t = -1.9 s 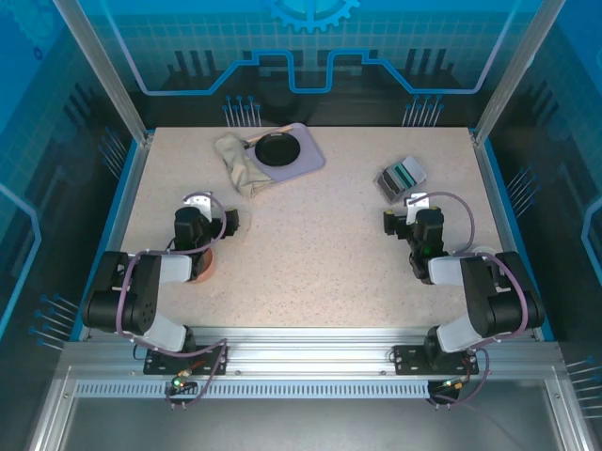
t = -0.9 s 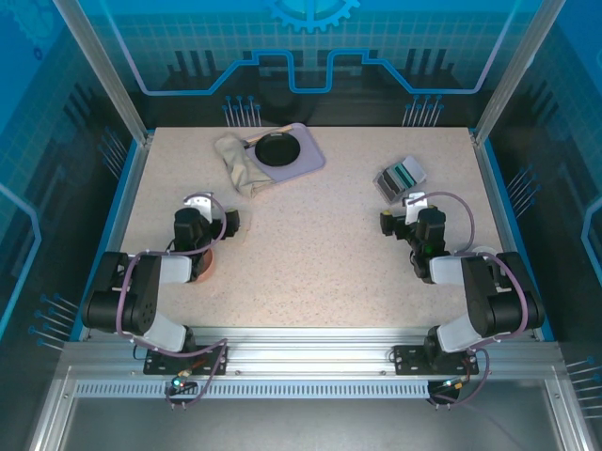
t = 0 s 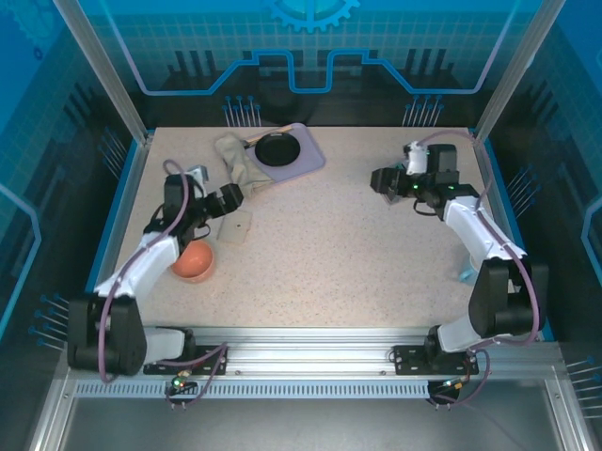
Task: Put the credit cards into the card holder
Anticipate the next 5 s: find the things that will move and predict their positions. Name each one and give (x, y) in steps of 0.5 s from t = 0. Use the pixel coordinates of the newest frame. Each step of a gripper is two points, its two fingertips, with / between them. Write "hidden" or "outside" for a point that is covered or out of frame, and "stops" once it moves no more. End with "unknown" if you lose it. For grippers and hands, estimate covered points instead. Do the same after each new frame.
beige card holder wallet: (234, 226) (234, 226) (271, 248) (309, 269) (312, 269) (315, 270) (317, 271) (319, 269) (325, 265) stops
robot's left gripper: (212, 201)/(237, 191) (235, 218)/(258, 211) (277, 240)/(299, 232) (283, 246)/(306, 236) (286, 262)/(304, 252) (293, 265)/(308, 258) (303, 270)/(310, 267) (305, 271)/(308, 270) (312, 263)/(312, 263) (313, 264)/(313, 264) (312, 268)/(312, 268)
robot's right gripper: (374, 178)/(400, 180) (338, 203)/(362, 202) (347, 222)/(372, 223) (354, 244)/(370, 247) (328, 268)/(339, 269) (320, 275)/(328, 276) (320, 271)/(327, 272) (321, 270)/(328, 272) (329, 262)/(342, 262) (323, 268)/(338, 267) (356, 260)/(366, 259)

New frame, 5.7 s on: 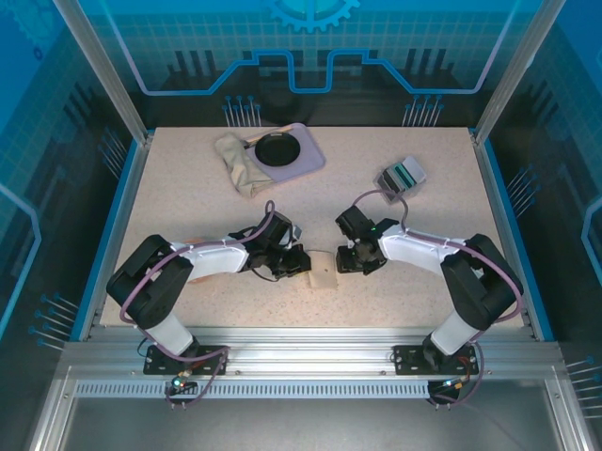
clear box of cards: (401, 179) (401, 179) (401, 179) (401, 179) (401, 179) (375, 192) (348, 205) (333, 213) stops
black credit card: (388, 187) (388, 187) (388, 187) (388, 187) (388, 187) (361, 197) (335, 212) (319, 218) stops
black credit card: (389, 185) (389, 185) (389, 185) (389, 185) (389, 185) (363, 195) (336, 210) (321, 216) (321, 216) hidden hidden
robot's left gripper: (309, 270)/(310, 269) (302, 276)/(309, 275) (293, 260)/(314, 255) (296, 240)/(323, 235) (294, 240)/(321, 234) (295, 239)/(321, 234) (281, 244)/(308, 237) (274, 244)/(300, 234) (264, 241)/(288, 227) stops
robot's right gripper: (344, 267)/(354, 266) (349, 267)/(362, 265) (390, 173)/(420, 181) (405, 144)/(430, 158) (389, 159)/(409, 173) (367, 172)/(384, 183) (338, 188)/(355, 196) (335, 198)/(353, 204) (323, 209)/(343, 200) (319, 216)/(335, 207) (320, 215)/(334, 206)

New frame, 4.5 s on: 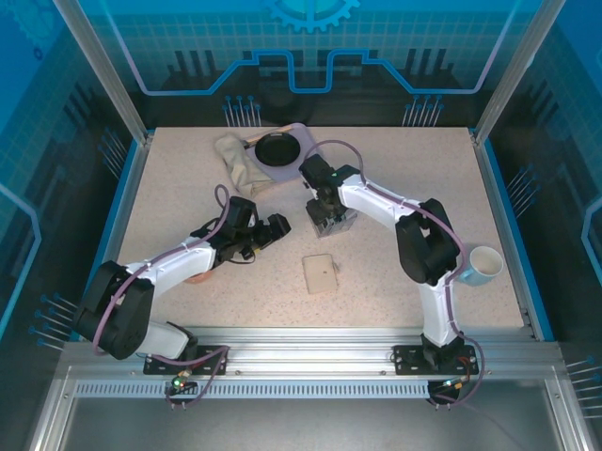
black credit card: (318, 218) (315, 215) (314, 214) (314, 214) (315, 214) (317, 210) (318, 206) (317, 200) (315, 194) (313, 188) (313, 186)
robot's left gripper: (262, 244)/(286, 228) (262, 244)/(286, 228) (262, 244)/(286, 228) (262, 244)/(286, 228) (262, 244)/(286, 228) (262, 244)/(286, 228) (264, 245)/(287, 230) (282, 231)/(300, 213) (306, 202)/(312, 185) (311, 187)/(311, 186) (311, 183)/(311, 183)
robot's right gripper: (319, 216)/(335, 207) (320, 215)/(334, 206) (323, 213)/(334, 205) (325, 212)/(333, 206) (327, 210)/(332, 207) (330, 207)/(331, 206) (330, 203)/(330, 203) (335, 197)/(335, 197) (325, 190)/(325, 190) (322, 185)/(322, 185) (318, 185)/(321, 188)

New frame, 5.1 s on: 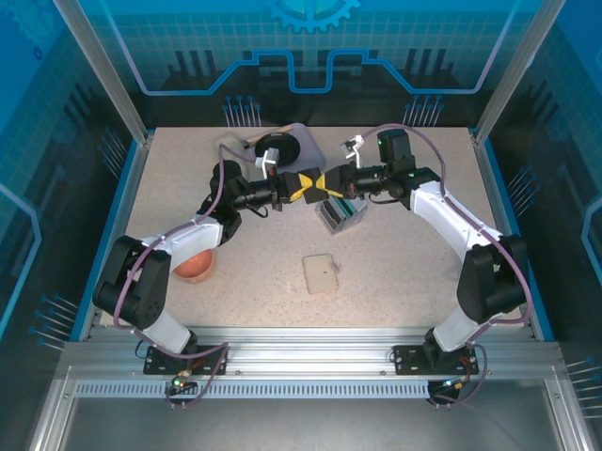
black credit card: (313, 186) (313, 186) (313, 189) (301, 207) (291, 221) (291, 222) (300, 215) (313, 206) (317, 211) (330, 239) (339, 254)
black credit card: hidden (317, 183) (321, 182) (327, 191) (331, 202) (332, 210) stops
robot's left gripper: (311, 183)/(311, 183) (311, 183)/(311, 181) (310, 187)/(310, 185) (297, 202)/(298, 201) (287, 221)/(288, 220) (287, 222)/(288, 221) (299, 217)/(300, 215) (311, 202)/(312, 201) (312, 204)/(313, 201) (294, 231)/(308, 220) (294, 269)/(312, 261)
robot's right gripper: (318, 185)/(320, 188) (323, 183)/(325, 185) (327, 183)/(328, 183) (343, 185)/(344, 185) (332, 203)/(333, 202) (333, 207)/(337, 205) (337, 196)/(348, 195) (326, 197)/(332, 200) (321, 203)/(321, 204) (339, 221)/(339, 221) (345, 254)/(345, 254)

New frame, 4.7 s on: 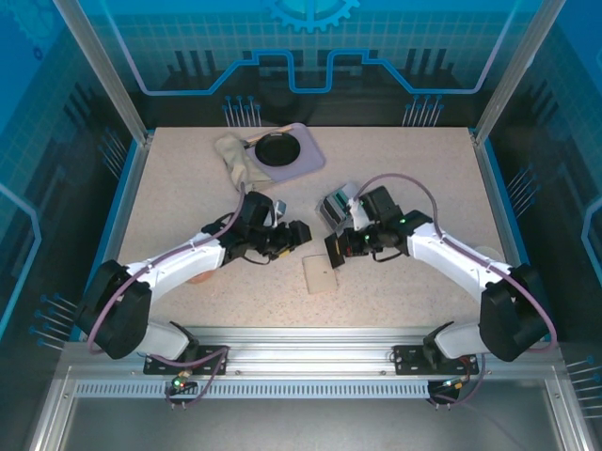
beige card holder wallet: (320, 273) (320, 273) (320, 273) (322, 273) (325, 272) (327, 272) (330, 271) (331, 271) (332, 270) (330, 270) (325, 270)
black credit card: (335, 251) (341, 256) (333, 262) (343, 265) (341, 262) (341, 259) (341, 256) (341, 255) (346, 256) (351, 260) (349, 262)
robot's left gripper: (293, 247)/(310, 238) (295, 275)/(313, 268) (295, 276)/(310, 269) (300, 275)/(314, 270) (312, 273)/(327, 267) (317, 268)/(338, 262) (321, 265)/(343, 259) (328, 264)/(336, 261) (328, 261)/(330, 260) (316, 258)/(318, 257) (307, 263)/(310, 262)
robot's right gripper: (340, 248)/(340, 248) (346, 255)/(346, 255) (337, 260)/(337, 260) (346, 262)/(346, 262) (346, 261)/(346, 261) (349, 257)/(349, 257) (347, 254)/(347, 254) (346, 254)/(346, 254) (352, 258)/(352, 258) (358, 261)/(358, 261) (352, 261)/(352, 261)

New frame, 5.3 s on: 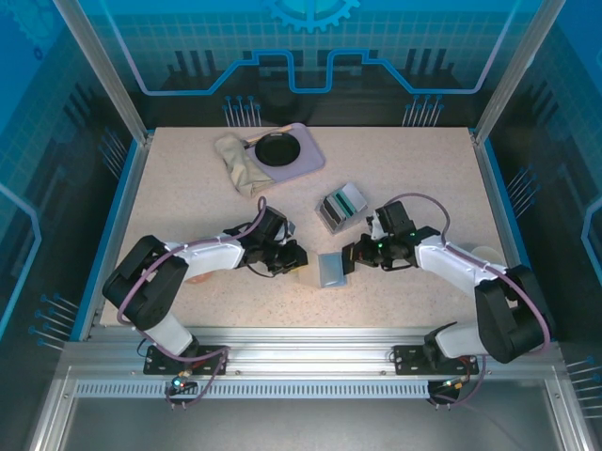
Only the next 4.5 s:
black credit card: (348, 258) (352, 257) (346, 261) (332, 261) (325, 265) (332, 261) (345, 259) (351, 260) stops
robot's left gripper: (303, 266)/(306, 264) (302, 266)/(306, 264) (302, 266)/(306, 265) (302, 270)/(306, 267) (291, 270)/(306, 260) (296, 269)/(305, 264) stops
robot's right gripper: (353, 257)/(353, 257) (357, 256)/(357, 256) (351, 259)/(351, 259) (335, 259)/(335, 259) (331, 263)/(331, 263) (332, 261)/(332, 261) (355, 256)/(355, 256) stops

